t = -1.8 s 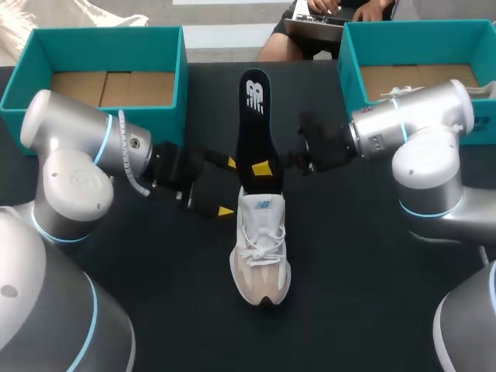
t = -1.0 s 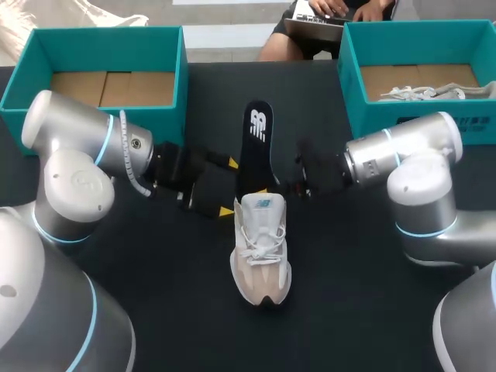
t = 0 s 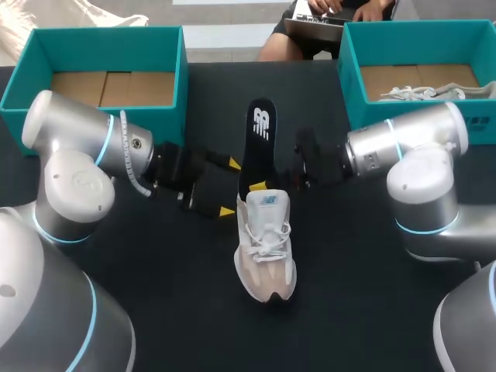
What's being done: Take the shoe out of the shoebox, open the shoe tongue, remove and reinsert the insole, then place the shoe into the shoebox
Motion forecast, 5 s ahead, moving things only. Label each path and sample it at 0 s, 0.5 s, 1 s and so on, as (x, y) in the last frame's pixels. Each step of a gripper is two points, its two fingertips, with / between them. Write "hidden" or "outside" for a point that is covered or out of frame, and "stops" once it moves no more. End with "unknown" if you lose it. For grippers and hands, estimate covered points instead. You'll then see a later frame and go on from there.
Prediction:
black insole with white logo: (260, 173) (262, 186) (264, 191) (264, 192) (263, 207) (263, 211) (263, 216) (264, 224) (265, 227) (265, 232) (266, 236)
robot's right gripper: (251, 195)/(252, 190) (255, 205)/(255, 204) (254, 209)/(255, 207) (258, 191)/(260, 188) (262, 208)/(262, 208) (259, 208)/(261, 205) (262, 193)/(263, 192) (261, 211)/(261, 211) (260, 200)/(262, 197) (260, 199)/(260, 199) (257, 211)/(258, 211)

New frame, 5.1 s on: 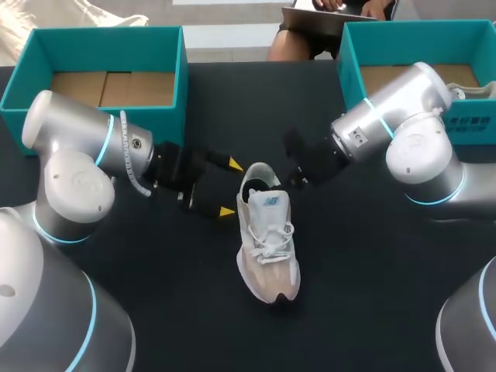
robot's left gripper: (239, 177)/(233, 214) (239, 177)/(233, 214) (239, 177)/(233, 214) (239, 176)/(233, 213) (222, 158)/(212, 196) (199, 140)/(181, 177) (192, 138)/(174, 175) stops
robot's right gripper: (257, 210)/(258, 209) (253, 197)/(256, 193) (250, 174)/(253, 168) (271, 165)/(272, 164) (274, 176)/(274, 176) (274, 177)/(274, 177) (266, 178)/(266, 178) (262, 197)/(262, 197) (263, 211)/(263, 211) (260, 199)/(260, 199) (261, 206)/(261, 206)

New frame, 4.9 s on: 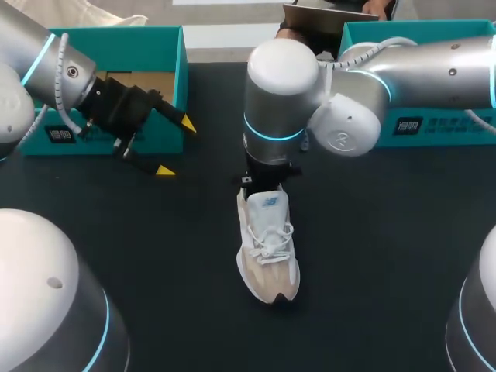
robot's right gripper: (262, 204)/(262, 204) (258, 209)/(258, 209) (261, 215)/(261, 215) (253, 218)/(272, 216) (243, 218)/(284, 215) (244, 212)/(286, 209) (248, 217)/(276, 215) (266, 217)/(267, 217) (258, 191)/(274, 186) (248, 193)/(279, 169) (261, 188)/(274, 153)

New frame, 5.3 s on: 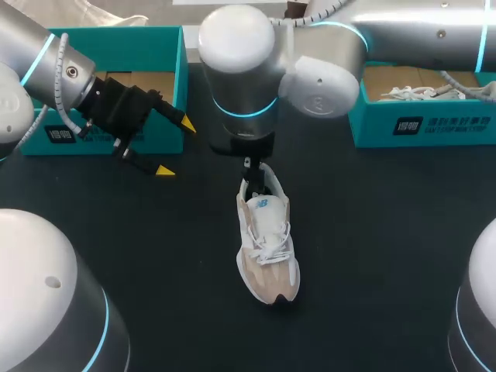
beige and white sneaker: (267, 236) (267, 236) (263, 235) (270, 193) (307, 134) (307, 133) (365, 90) (409, 64) (419, 64) (450, 42) (481, 19)
black insole with white logo: (267, 236) (267, 236) (263, 236) (270, 196) (307, 139) (307, 138) hidden hidden hidden hidden hidden
robot's right gripper: (260, 191)/(265, 154) (262, 188)/(263, 165) (266, 184)/(267, 177) (274, 138)/(275, 133) (298, 75)/(298, 69) (299, 74)/(299, 68) (351, 40)/(351, 34) (398, 21)/(398, 16) (412, 21)/(412, 16) (446, 2)/outside outside

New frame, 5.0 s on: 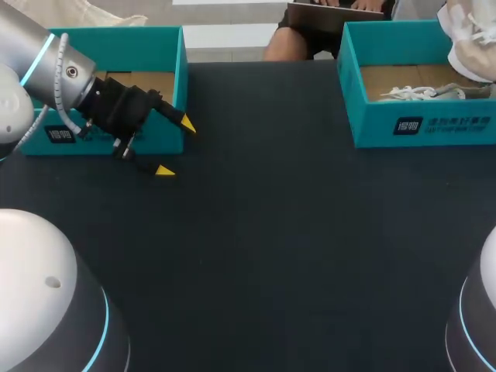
beige and white sneaker: (481, 19) (478, 17) (459, 15) (442, 15) (429, 16) (425, 12) (424, 7) (426, 18) (429, 31) (431, 40) (431, 49)
robot's right gripper: outside outside outside outside outside outside (486, 5)/(492, 4) (489, 16)/(494, 16) (492, 31)/outside outside (490, 45)/(494, 44)

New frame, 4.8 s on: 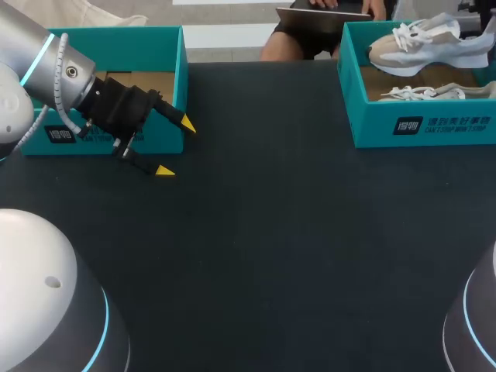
beige and white sneaker: (432, 45) (428, 55) (422, 64) (422, 71) stops
robot's right gripper: (494, 42)/outside (485, 52)/(490, 51) (475, 63)/(480, 62) (475, 72)/(480, 72) (470, 72)/(485, 70) (462, 62)/(486, 60) (459, 49)/(486, 47) (452, 40)/(490, 37) (440, 38)/(480, 33) (437, 40)/(478, 33) (437, 42)/(478, 35)

